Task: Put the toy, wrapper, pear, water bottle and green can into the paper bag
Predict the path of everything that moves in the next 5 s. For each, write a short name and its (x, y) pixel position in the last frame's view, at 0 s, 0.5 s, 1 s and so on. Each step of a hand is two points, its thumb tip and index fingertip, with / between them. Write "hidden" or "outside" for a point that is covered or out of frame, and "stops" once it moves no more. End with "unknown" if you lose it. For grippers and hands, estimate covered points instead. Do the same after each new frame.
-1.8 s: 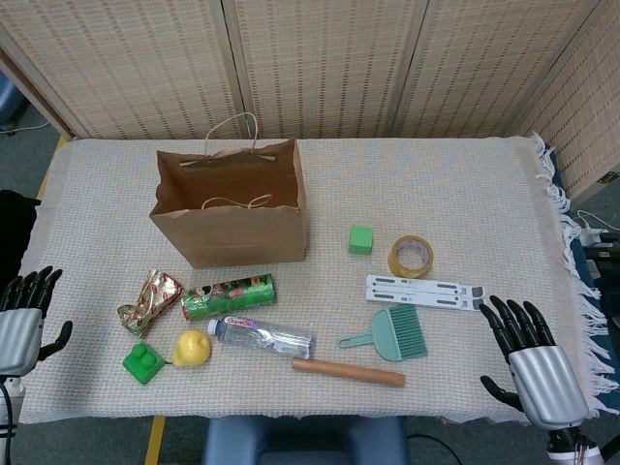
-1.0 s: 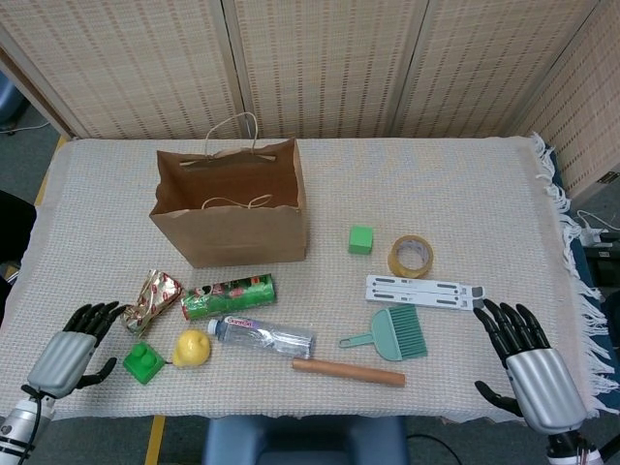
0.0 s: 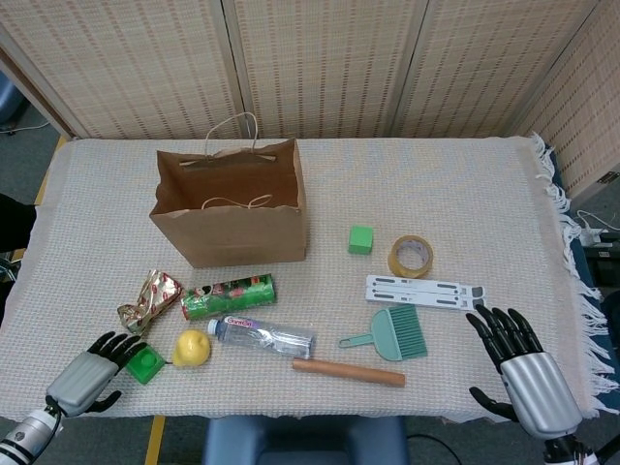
green toy brick: (144, 363) (144, 363) (144, 366) (136, 355) (121, 291) (149, 213) (236, 170) (258, 189) hidden hidden hidden
left robot hand: (119, 392)/(146, 344) (129, 392)/(159, 347) (137, 389)/(164, 356) (134, 374)/(156, 345) (127, 310)/(133, 273) (160, 233)/(155, 190) (246, 190)/(246, 146) (263, 204)/(264, 152) (201, 202)/(204, 156) (147, 261)/(150, 215) (144, 319)/(150, 270)
right robot hand: (471, 389)/(467, 315) (469, 389)/(465, 315) (468, 388)/(465, 314) (469, 387)/(467, 312) (467, 389)/(465, 314) (467, 387)/(465, 312) (471, 377)/(472, 301) (473, 378)/(473, 302) (471, 383)/(469, 308) (466, 390)/(461, 314) (463, 392)/(456, 316)

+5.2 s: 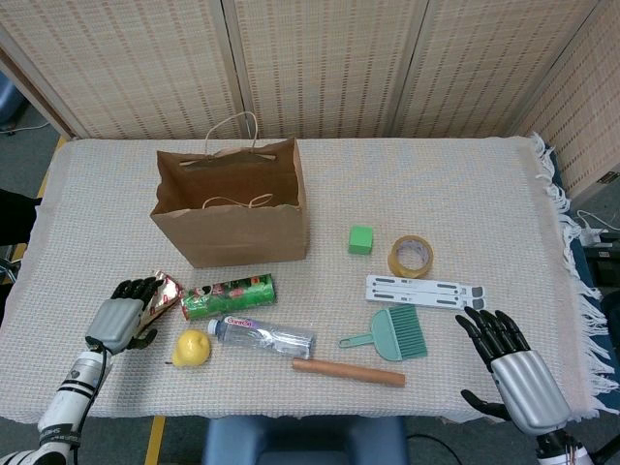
gold and red foil wrapper: (149, 302) (149, 301) (146, 297) (135, 282) (111, 220) (144, 172) (240, 165) (269, 206) hidden hidden hidden
left robot hand: (155, 330)/(163, 282) (153, 322)/(160, 274) (147, 322)/(150, 275) (134, 301)/(133, 267) (116, 234)/(100, 202) (145, 188)/(133, 151) (226, 189)/(238, 144) (263, 201)/(279, 166) (244, 194)/(254, 135) (159, 248)/(161, 192) (144, 356)/(165, 307)

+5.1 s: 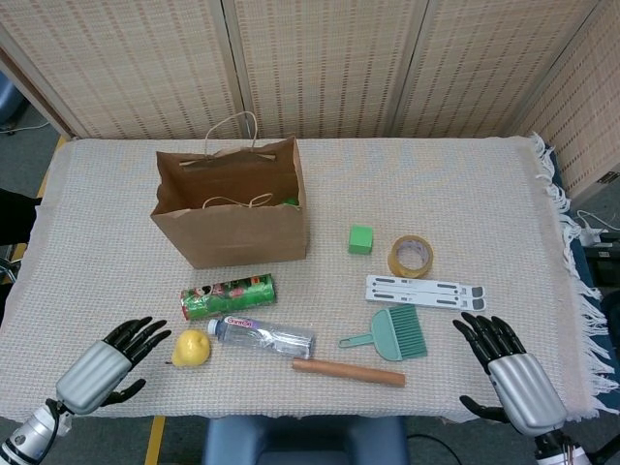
yellow pear: (192, 349) (192, 349) (192, 349) (188, 344) (153, 293) (101, 215) (210, 181) (261, 166) (266, 173) hidden hidden
clear water bottle: (263, 337) (263, 337) (263, 337) (258, 346) (255, 355) (254, 359) stops
left robot hand: (144, 381)/(170, 332) (165, 392)/(191, 343) (182, 382)/(205, 334) (186, 364)/(203, 326) (159, 308)/(163, 272) (114, 232)/(101, 190) (218, 201)/(216, 153) (267, 184)/(270, 140) (269, 192)/(273, 144) (245, 195)/(244, 140) (159, 233)/(162, 184)
right robot hand: (461, 397)/(453, 322) (461, 398)/(453, 322) (462, 397)/(454, 321) (462, 397)/(455, 320) (461, 398)/(454, 321) (459, 400)/(451, 324) (459, 397)/(452, 321) (465, 389)/(461, 314) (466, 389)/(462, 312) (465, 392)/(460, 316) (463, 396)/(456, 320)

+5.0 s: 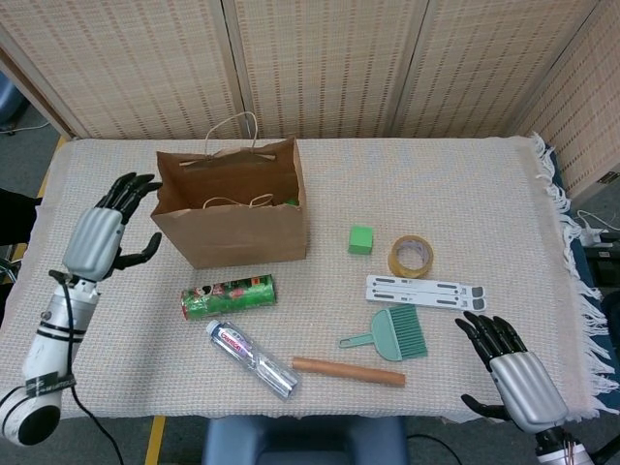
clear water bottle: (254, 359) (254, 359) (254, 359) (254, 359) (254, 359) (257, 358) (253, 362) (224, 345) (186, 288) (150, 215) (199, 170)
left robot hand: (159, 233)/(162, 184) (141, 325)/(160, 283) (146, 387)/(185, 359) (188, 399)/(228, 382) (233, 387)/(267, 375) (259, 380)/(290, 368) (263, 381)/(293, 366) (238, 362)/(267, 342) (200, 303)/(217, 274) (164, 229)/(158, 188) (214, 185)/(203, 137)

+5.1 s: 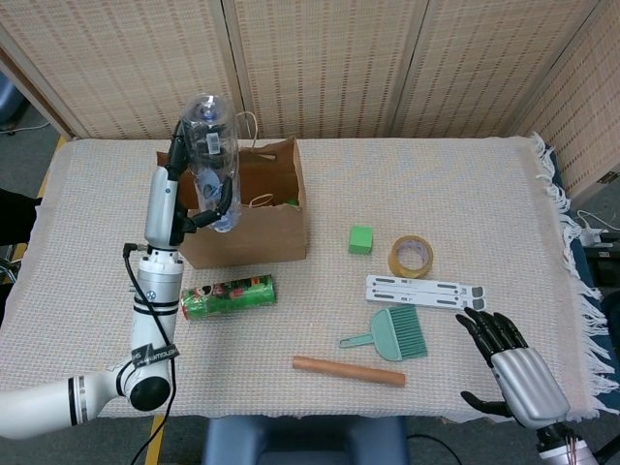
clear water bottle: (213, 162) (235, 140) (251, 150) (261, 166) (245, 173) (237, 172) stops
left robot hand: (229, 178)/(217, 129) (248, 153)/(241, 109) (259, 163)/(259, 122) (263, 181)/(263, 139) (253, 196)/(247, 139) (220, 199)/(211, 136) (135, 246)/(129, 188) (118, 311)/(127, 259) (166, 338)/(185, 288) (192, 334)/(207, 289) (211, 331)/(220, 285)
right robot hand: (462, 393)/(457, 316) (465, 389)/(460, 313) (465, 387)/(461, 311) (463, 389)/(458, 313) (461, 393)/(456, 315) (461, 396)/(454, 318) (459, 401)/(449, 324) stops

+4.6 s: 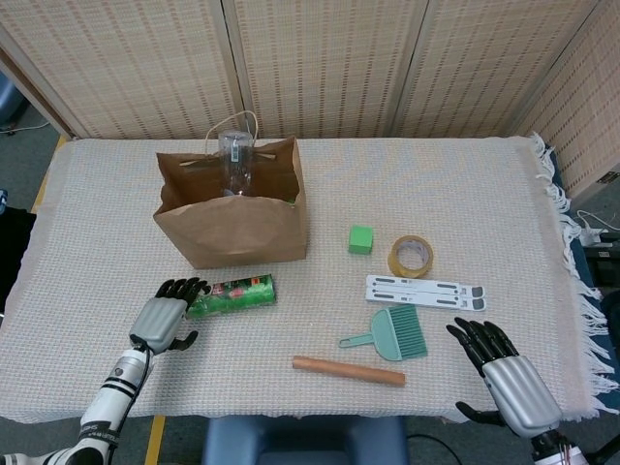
clear water bottle: (235, 172) (235, 172) (235, 172) (235, 172) (235, 170) (234, 171) (234, 172) (234, 172) (233, 173) (231, 174) (226, 190)
green can: (229, 296) (229, 296) (232, 296) (224, 297) (153, 281) (126, 247) (149, 219) (178, 185) (158, 160) (144, 176) (154, 210)
left robot hand: (196, 332)/(209, 288) (215, 330)/(223, 284) (230, 325)/(236, 278) (224, 316)/(230, 279) (151, 299)/(154, 262) (128, 265)/(125, 223) (152, 238)/(155, 195) (183, 204)/(194, 163) (171, 182)/(180, 141) (161, 198)/(172, 166) (168, 232)/(184, 207)

